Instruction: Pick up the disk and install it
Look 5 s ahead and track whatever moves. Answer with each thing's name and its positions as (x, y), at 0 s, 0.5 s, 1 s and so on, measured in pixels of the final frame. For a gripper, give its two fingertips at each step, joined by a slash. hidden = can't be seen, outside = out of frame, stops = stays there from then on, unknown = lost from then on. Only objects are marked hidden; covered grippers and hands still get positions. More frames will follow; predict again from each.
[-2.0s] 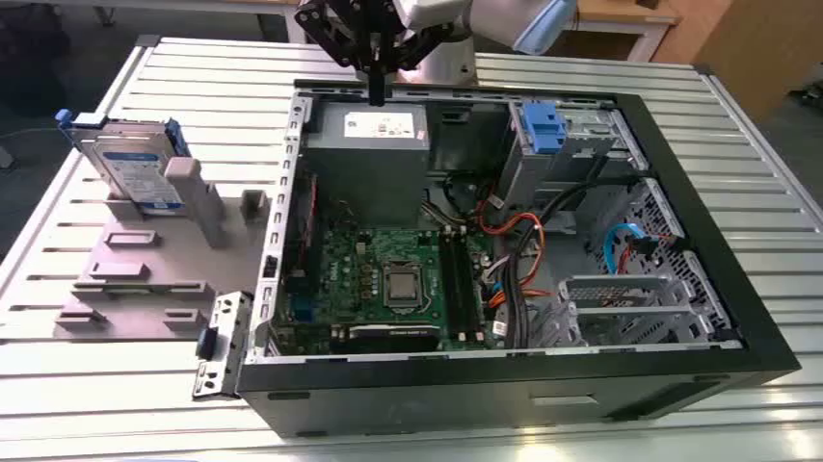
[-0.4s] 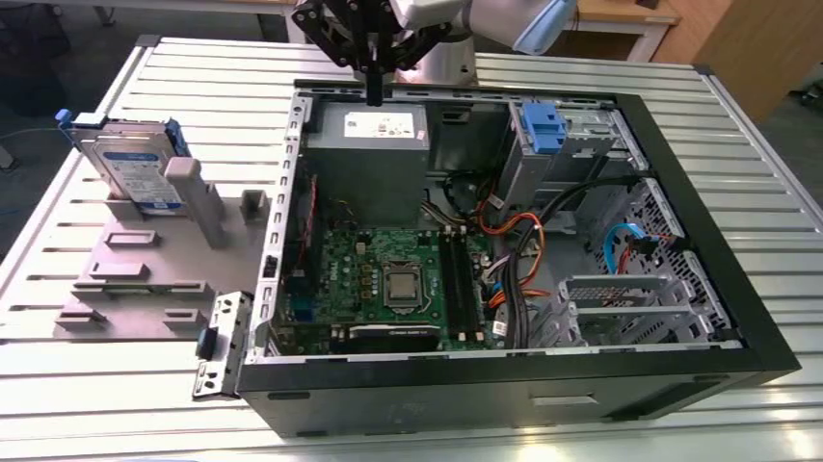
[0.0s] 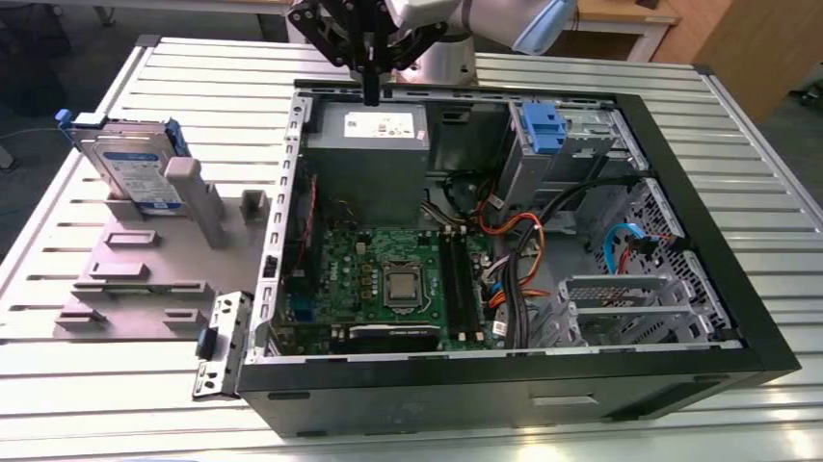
gripper: (376, 112)/(375, 112) (375, 112)/(375, 112) (375, 112)/(375, 112) (372, 112)/(372, 112) (368, 112)/(367, 112) (367, 112)/(367, 112) (365, 112)/(364, 112) (363, 112)/(362, 112) (359, 112)/(359, 112) (353, 113)/(353, 113) (343, 113)/(343, 113)

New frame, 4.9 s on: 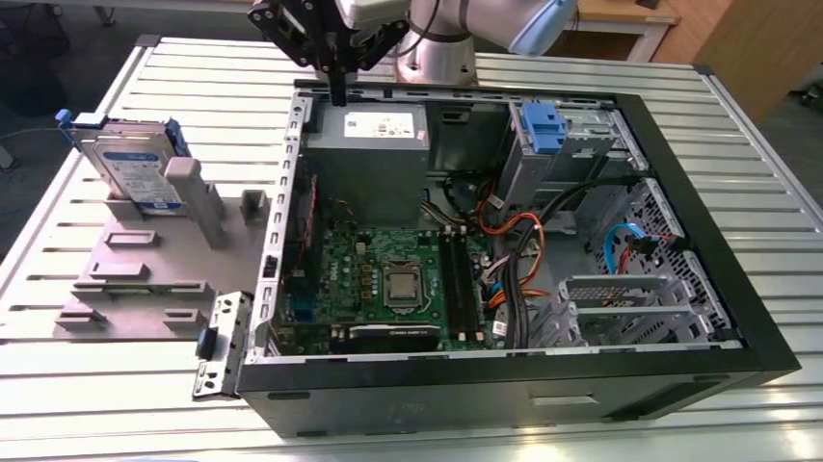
gripper: (345, 113)/(345, 113) (336, 114)/(335, 114) (327, 114)/(326, 114) (316, 115)/(316, 115) (304, 116)/(304, 116) (292, 116)/(291, 116) (278, 117)/(277, 117) (266, 118)/(265, 118) (254, 118)/(254, 118) (243, 119)/(242, 119) (231, 120)/(231, 120)

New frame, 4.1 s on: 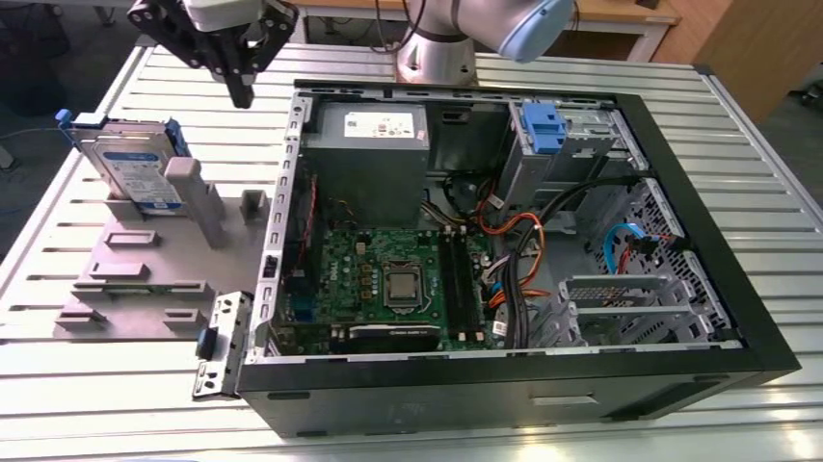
gripper: (252, 119)/(251, 119) (241, 119)/(240, 119) (231, 120)/(230, 120) (230, 120)/(230, 120) (230, 120)/(229, 120) (229, 120)/(228, 120) (227, 120)/(226, 120) (215, 121)/(215, 121) (207, 123)/(206, 123) (201, 126)/(200, 126) (189, 129)/(188, 129)

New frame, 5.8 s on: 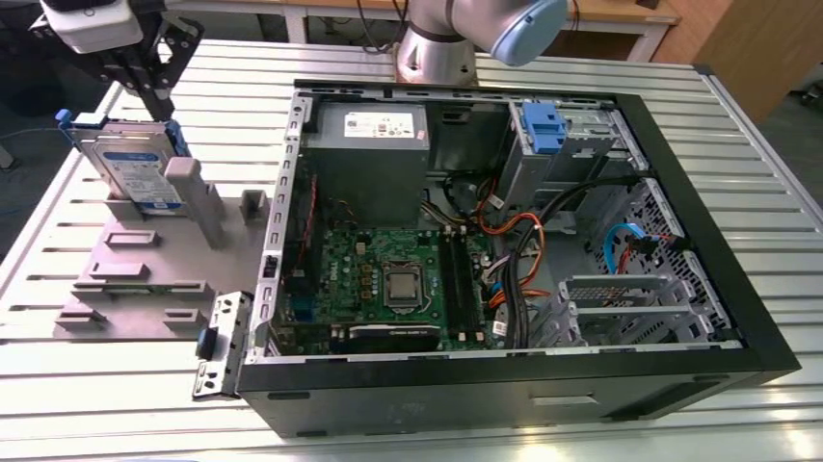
gripper: (173, 134)/(173, 134) (167, 136)/(167, 136) (167, 136)/(167, 136) (166, 136)/(166, 136) (166, 136)/(166, 136) (160, 137)/(160, 137) (148, 137)/(147, 137) (146, 134)/(145, 134) (144, 133)/(143, 133) (138, 134)/(137, 134) (134, 136)/(134, 136)

